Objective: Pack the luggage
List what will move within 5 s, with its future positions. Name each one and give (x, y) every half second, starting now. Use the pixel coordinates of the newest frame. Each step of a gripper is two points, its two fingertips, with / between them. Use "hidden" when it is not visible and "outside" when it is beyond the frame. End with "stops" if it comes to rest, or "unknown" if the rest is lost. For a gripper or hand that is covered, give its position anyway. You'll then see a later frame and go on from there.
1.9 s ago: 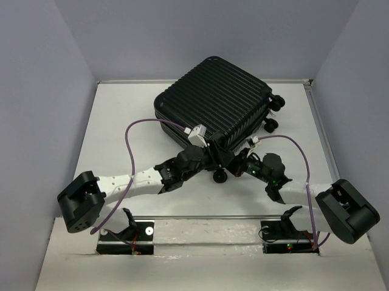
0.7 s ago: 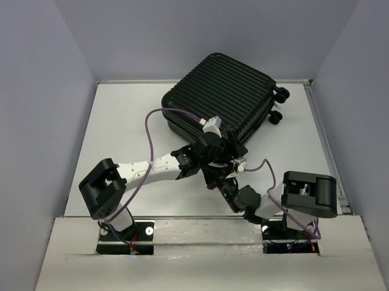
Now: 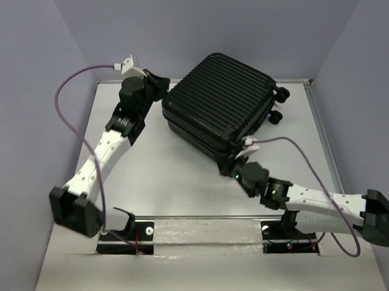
black ribbed hard-shell suitcase: (220, 107) (220, 107) (214, 111) (205, 113) (198, 116) (196, 118) (192, 118) (192, 118) (192, 118) (191, 116) (190, 115)
robot's left gripper: (168, 80)/(168, 80) (166, 73)/(166, 73) (181, 84)/(181, 84) (160, 103)/(160, 103) (152, 105)/(152, 105) (138, 125)/(149, 113) (119, 111)/(130, 96) (172, 139)/(173, 139) (153, 158)/(171, 153) (145, 152)/(163, 145) (142, 142)/(160, 135)
robot's right gripper: (214, 154)/(214, 154) (263, 133)/(263, 133) (255, 127)/(255, 127) (240, 124)/(240, 125) (234, 117)/(246, 120) (240, 114)/(258, 116) (237, 104)/(251, 105) (228, 140)/(228, 140) (227, 171)/(237, 168) (227, 155)/(234, 152) (224, 155)/(231, 151)

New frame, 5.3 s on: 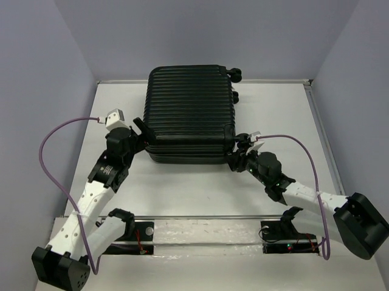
black ribbed hard-shell suitcase: (190, 115) (193, 113) (196, 112) (201, 116) (208, 122) (211, 126) (209, 124) (195, 120) (182, 121) stops
robot's left gripper: (135, 139)/(153, 130) (141, 133)/(159, 125) (146, 130)/(161, 123) (156, 131)/(171, 124) (155, 131)/(171, 124) (148, 114)/(166, 106) (145, 114)/(160, 103) (136, 140)/(148, 127) (149, 160)/(162, 151) (150, 138)/(165, 132) (172, 155)/(183, 156)
robot's right gripper: (224, 155)/(231, 153) (223, 154)/(227, 152) (219, 158)/(219, 158) (178, 167)/(178, 167) (167, 178)/(178, 168) (255, 121)/(255, 121) (257, 128)/(257, 128) (230, 105)/(231, 105) (196, 81)/(210, 82) (229, 102)/(230, 102) (225, 166)/(229, 163)

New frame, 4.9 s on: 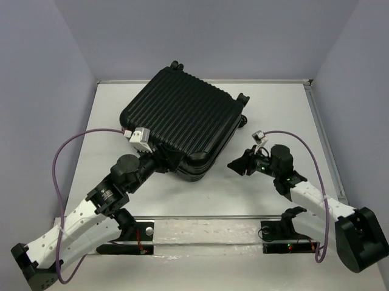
black ribbed hard-shell suitcase: (182, 121) (182, 121) (182, 121) (182, 120) (186, 118) (187, 116) (189, 113) (195, 106) stops
robot's left gripper: (172, 151)/(184, 152) (180, 171)/(183, 172) (183, 171)/(186, 171) (189, 168)/(192, 168) (193, 167)/(197, 167) (196, 164)/(205, 165) (195, 161)/(213, 162) (132, 78)/(149, 67) (124, 96)/(138, 84) (133, 92)/(145, 82) (140, 113)/(151, 102)
robot's right gripper: (226, 165)/(230, 162) (216, 162)/(220, 158) (211, 161)/(212, 160) (200, 174)/(200, 174) (194, 180)/(194, 180) (193, 179)/(193, 179) (190, 178)/(190, 178) (213, 188)/(215, 187) (246, 140)/(246, 140) (249, 125)/(249, 125) (239, 123)/(239, 123)

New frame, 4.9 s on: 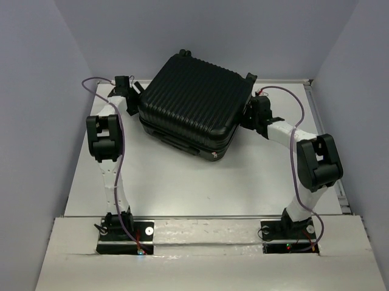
black ribbed hard-shell suitcase: (196, 107) (195, 114) (190, 117) (181, 119) (179, 119) (179, 119) (180, 119) (181, 118) (187, 124) (191, 126) (197, 125)
robot's left gripper: (141, 111)/(153, 101) (135, 133)/(146, 120) (128, 142)/(141, 129) (112, 115)/(126, 102) (125, 146)/(141, 136) (134, 147)/(151, 140) (136, 147)/(152, 141) (138, 145)/(154, 139) (140, 142)/(155, 135) (134, 139)/(150, 131) (133, 123)/(152, 115)
robot's right gripper: (240, 122)/(240, 122) (238, 118)/(238, 118) (231, 108)/(239, 110) (226, 92)/(239, 95) (242, 129)/(243, 129) (228, 153)/(234, 150) (227, 147)/(231, 145) (223, 147)/(223, 147) (179, 174)/(179, 174) (162, 185)/(170, 177) (210, 152)/(210, 152)

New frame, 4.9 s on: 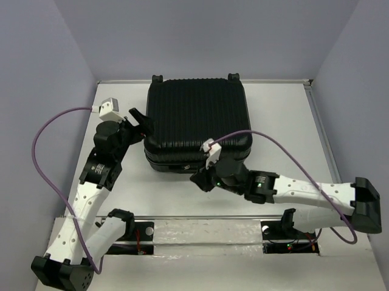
black ribbed hard-shell suitcase: (198, 126) (196, 125) (191, 124) (194, 120) (202, 121) (205, 125) (205, 125) (205, 125) (205, 125) (203, 122) (203, 120)
robot's left gripper: (135, 126)/(153, 119) (141, 129)/(159, 123) (140, 133)/(158, 128) (153, 140)/(171, 137) (196, 159)/(212, 161) (179, 124)/(198, 125) (191, 167)/(206, 173) (207, 173)/(222, 180) (198, 166)/(215, 171) (197, 166)/(214, 170) (204, 160)/(222, 164)
robot's right gripper: (189, 177)/(191, 176) (251, 112)/(269, 117) (235, 102)/(247, 107) (223, 94)/(233, 97) (221, 77)/(231, 80) (216, 72)/(229, 71) (246, 126)/(247, 125) (239, 155)/(242, 154) (236, 153)/(240, 151) (232, 151)/(232, 151) (239, 145)/(239, 145)

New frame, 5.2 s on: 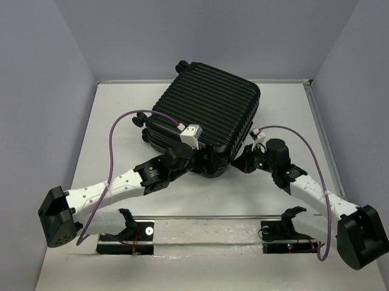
black ribbed hard-shell suitcase: (204, 118) (204, 118) (204, 118) (199, 117) (190, 115) (189, 114) (188, 114) (187, 113) stops
robot's left gripper: (202, 157)/(221, 160) (196, 152)/(213, 156) (195, 173)/(212, 179) (195, 170)/(212, 175) (182, 168)/(201, 169) (180, 164)/(200, 165) (179, 163)/(199, 164) (177, 160)/(196, 160) (177, 158)/(196, 158) stops
robot's right gripper: (231, 162)/(231, 162) (242, 152)/(248, 151) (239, 143)/(245, 141) (231, 141)/(234, 139) (217, 147)/(222, 142) (219, 150)/(224, 146) (216, 148)/(221, 144) (213, 148)/(218, 143) (212, 144)/(213, 143) (213, 137)/(213, 137) (218, 141)/(222, 139)

